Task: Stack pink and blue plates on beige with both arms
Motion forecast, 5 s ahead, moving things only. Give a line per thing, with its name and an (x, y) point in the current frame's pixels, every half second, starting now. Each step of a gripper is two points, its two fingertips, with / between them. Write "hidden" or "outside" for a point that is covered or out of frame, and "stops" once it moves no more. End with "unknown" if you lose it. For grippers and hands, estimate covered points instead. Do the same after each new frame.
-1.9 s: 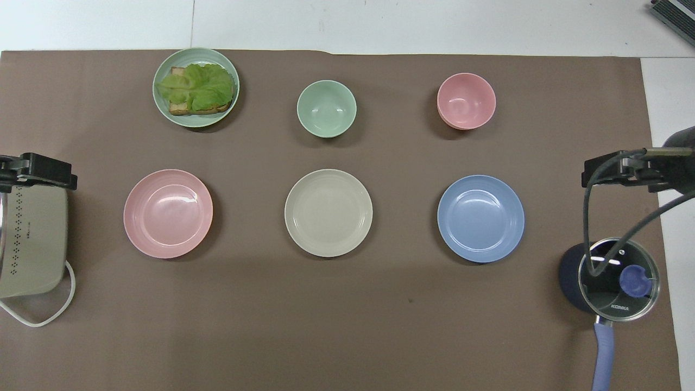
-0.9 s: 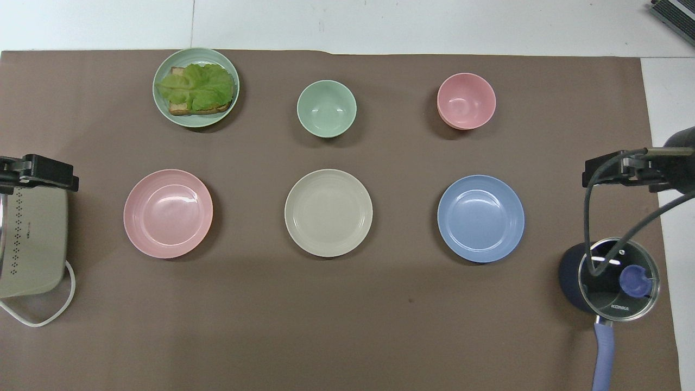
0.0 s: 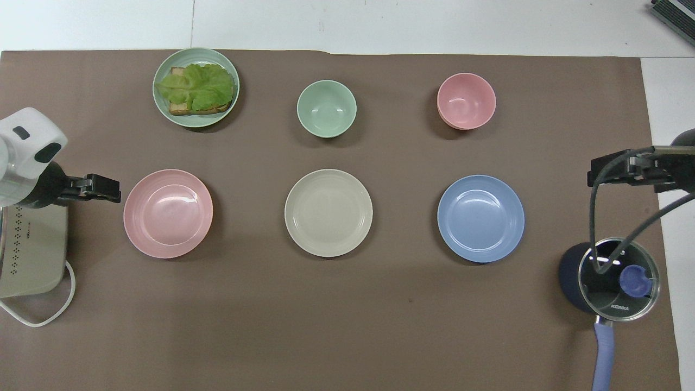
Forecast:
pink plate: (168, 214) (168, 214) (168, 214) (168, 214) (171, 214) (175, 216) (178, 220) (253, 216) (323, 212) stops
robot's left gripper: (110, 195)/(59, 199) (132, 196)/(86, 200) (138, 196)/(95, 199) (147, 199)/(107, 204) (148, 210)/(121, 215) (135, 220)/(131, 221) (134, 223)/(132, 223) (214, 223)/(212, 223) (280, 222)/(278, 222) (285, 213)/(260, 220) (203, 187)/(162, 189)

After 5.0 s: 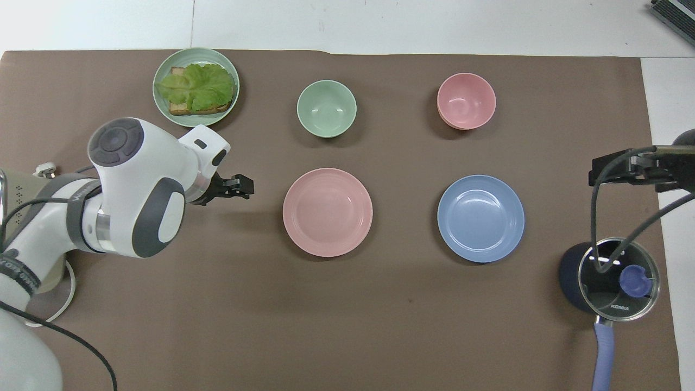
blue plate: (481, 218) (481, 218) (481, 218) (481, 218) (481, 218) (481, 218) (481, 218) (479, 217) (438, 204) (384, 201) (348, 206)
robot's left gripper: (197, 187)/(156, 188) (128, 175)/(75, 174) (118, 172)/(62, 171) stops
robot's right gripper: (657, 176)/(594, 170) (624, 171)/(568, 169) (580, 176)/(535, 173) (550, 192)/(511, 191) (541, 196)/(503, 195) (535, 202)/(500, 204) (525, 212)/(505, 213) (519, 208)/(516, 208) (493, 197)/(491, 197) (429, 206)/(427, 206) (389, 214)/(386, 213)

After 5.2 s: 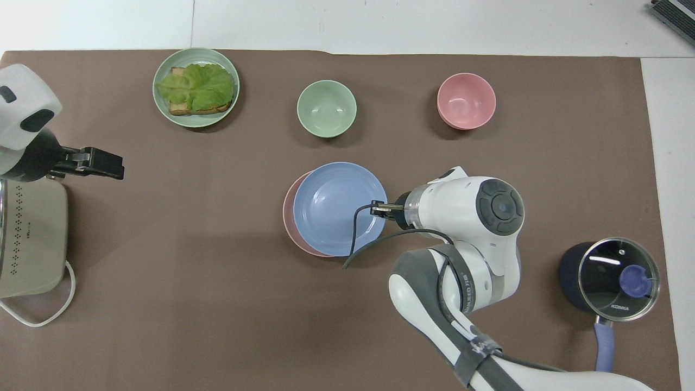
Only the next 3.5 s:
blue plate: (340, 209) (325, 214) stops
robot's right gripper: (381, 217)/(379, 216) (371, 218)/(369, 218) (371, 217)/(368, 216) (378, 218)/(361, 216) (423, 193)/(384, 187) (538, 187)/(492, 176) (630, 188)/(570, 180) (652, 181)/(587, 174)

